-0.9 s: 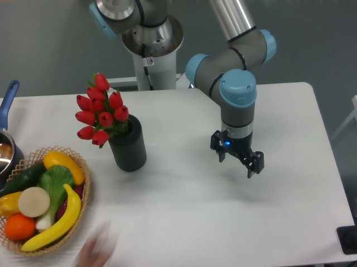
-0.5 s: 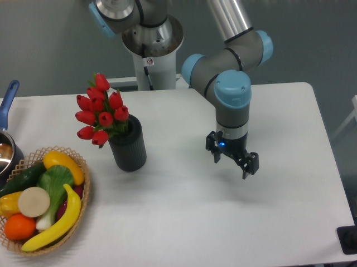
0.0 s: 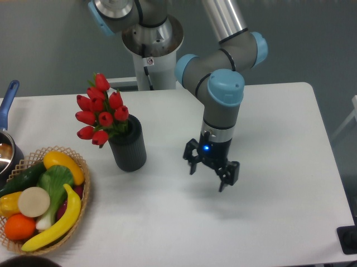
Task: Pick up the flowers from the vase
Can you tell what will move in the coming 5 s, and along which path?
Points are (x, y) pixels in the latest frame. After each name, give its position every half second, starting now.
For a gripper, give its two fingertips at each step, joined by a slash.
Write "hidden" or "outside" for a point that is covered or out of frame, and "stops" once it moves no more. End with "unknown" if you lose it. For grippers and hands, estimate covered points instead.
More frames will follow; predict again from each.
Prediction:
red tulip bouquet: (104, 114) (104, 114) (104, 114) (104, 114) (104, 114) (104, 114) (104, 115) (104, 116) (104, 119) (99, 112) (95, 101)
dark ribbed vase: (127, 143) (127, 143) (127, 143) (127, 143) (127, 143) (127, 143) (126, 143) (125, 142) (123, 142) stops
gripper: (222, 188)/(195, 173) (186, 196)/(158, 176) (183, 172)/(154, 150) (180, 158)/(152, 137) (172, 143)/(145, 124) (158, 130)/(132, 112) (145, 127)/(121, 108) (130, 135)/(109, 113) (118, 139)/(106, 124) (108, 126)/(104, 121) (101, 113)/(97, 109)

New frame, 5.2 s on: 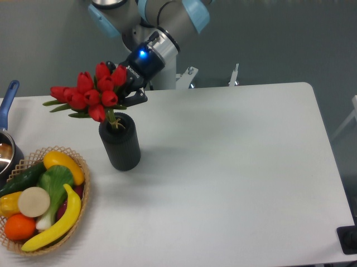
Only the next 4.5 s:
red tulip bouquet: (94, 97) (94, 85) (103, 78) (118, 67) (158, 71) (199, 76) (241, 107) (272, 157) (267, 167) (262, 177)
gripper: (101, 111)/(97, 106) (99, 101)/(94, 96) (108, 95)/(103, 90) (125, 87)/(118, 82) (141, 84)/(134, 78) (193, 80)/(185, 76) (247, 125)/(239, 123) (279, 161)/(271, 159) (269, 167)/(262, 166) (271, 166)/(264, 164)

